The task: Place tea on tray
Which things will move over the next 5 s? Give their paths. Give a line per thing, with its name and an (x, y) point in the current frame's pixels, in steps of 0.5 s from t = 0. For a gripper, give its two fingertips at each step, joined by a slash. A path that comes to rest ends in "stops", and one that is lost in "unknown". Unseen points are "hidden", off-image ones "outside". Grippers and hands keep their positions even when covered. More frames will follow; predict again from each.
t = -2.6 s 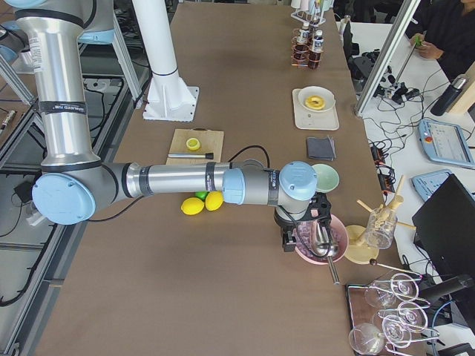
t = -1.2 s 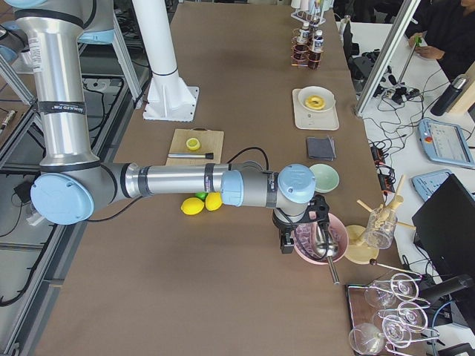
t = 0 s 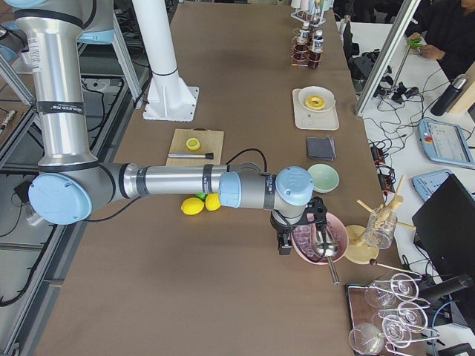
robot's left gripper: (274, 1)/(275, 6) (274, 1)/(275, 6) (274, 1)/(275, 6) (275, 0)/(275, 6) outside/(277, 5) outside outside outside/(286, 5) (290, 8)/(288, 15) (293, 16)/(290, 22) (296, 20)/(294, 27)
robot's right gripper: (277, 221)/(281, 248) (277, 221)/(280, 248) (276, 221)/(279, 248) (277, 220)/(280, 248) (277, 221)/(280, 248) (275, 222)/(278, 249) (273, 224)/(276, 251) (274, 225)/(277, 252) (273, 227)/(276, 254) (271, 228)/(273, 256) (270, 229)/(272, 257)

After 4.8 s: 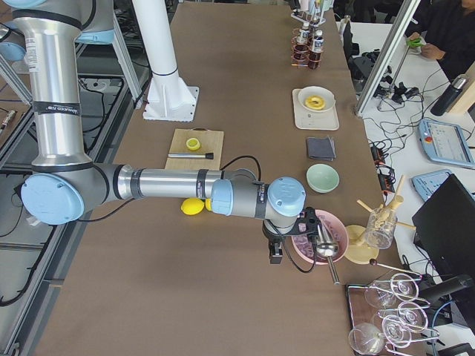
tea bottle with white cap: (301, 43) (301, 43) (301, 43) (301, 43) (301, 43) (301, 43) (301, 43) (302, 40) (303, 37) (303, 29) (301, 15)
robot's left gripper: (295, 18)/(293, 24) (296, 24)/(295, 31) (297, 28)/(295, 35) (299, 29)/(296, 36) (301, 29)/(299, 36) (301, 30)/(299, 35) (301, 30)/(299, 35) (300, 31)/(299, 35) (301, 30)/(300, 33) (306, 19)/(305, 22) outside/(306, 3)

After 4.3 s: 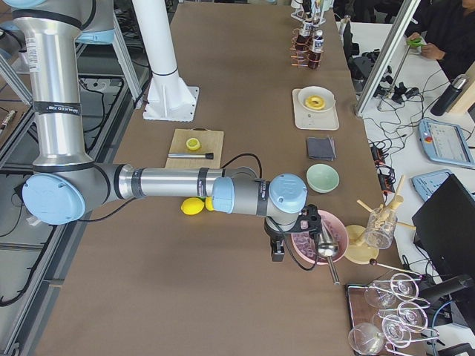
tea bottle with white cap: (304, 35) (302, 21) (299, 11) (288, 31) (276, 52) (264, 75) (259, 86) (256, 94) stops
robot's left gripper: (304, 25)/(303, 28) (307, 7)/(306, 10) outside (291, 10)/(290, 12) (277, 35)/(277, 38) (261, 60)/(261, 63) (253, 75)/(252, 79) (252, 79)/(251, 83) (252, 79)/(251, 84) (252, 72)/(250, 82) (263, 65)/(262, 74)

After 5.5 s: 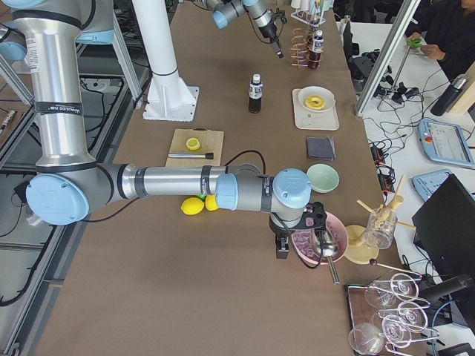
robot's left gripper: (275, 53)/(276, 61) (280, 34)/(280, 44) (280, 10)/(279, 19) outside/(276, 7) outside/(273, 2) outside/(269, 3) outside stops
robot's right gripper: (280, 222)/(281, 249) (293, 190)/(294, 215) (297, 132)/(298, 152) (287, 95)/(285, 112) (279, 73)/(276, 88) (272, 67)/(268, 80) (261, 66)/(257, 79) (255, 67)/(251, 79) (256, 71)/(253, 82) (255, 74)/(253, 83) (256, 76)/(254, 83)

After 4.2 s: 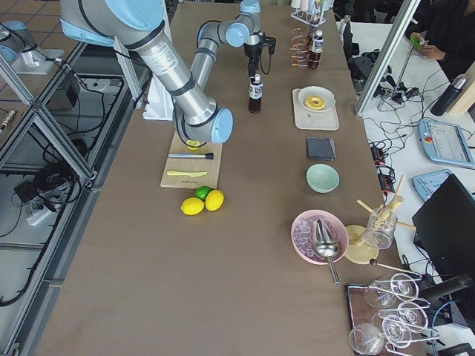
tea bottle with white cap: (255, 94) (255, 94) (255, 94) (256, 93) (263, 90) (282, 95) (299, 100) (310, 105) (319, 108) stops
robot's right gripper: (255, 72)/(253, 82) (256, 75)/(254, 84) (256, 77)/(255, 83) (256, 78)/(256, 82) (265, 74)/(264, 78) (283, 77)/(283, 81) (308, 82)/(308, 87) (320, 86)/(321, 90) (322, 90)/(322, 94) (321, 90)/(321, 95) (321, 83)/(322, 94)

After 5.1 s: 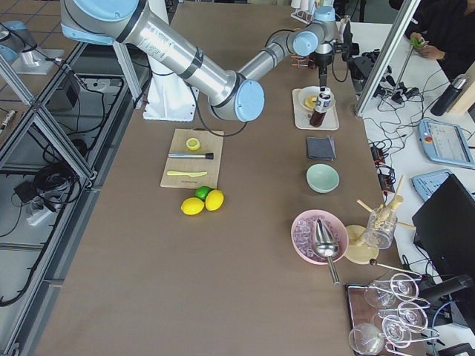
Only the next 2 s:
robot's right gripper: (321, 81)/(322, 93) (312, 76)/(312, 88) (296, 91)/(296, 103) (283, 133)/(287, 146) (271, 173)/(275, 193)

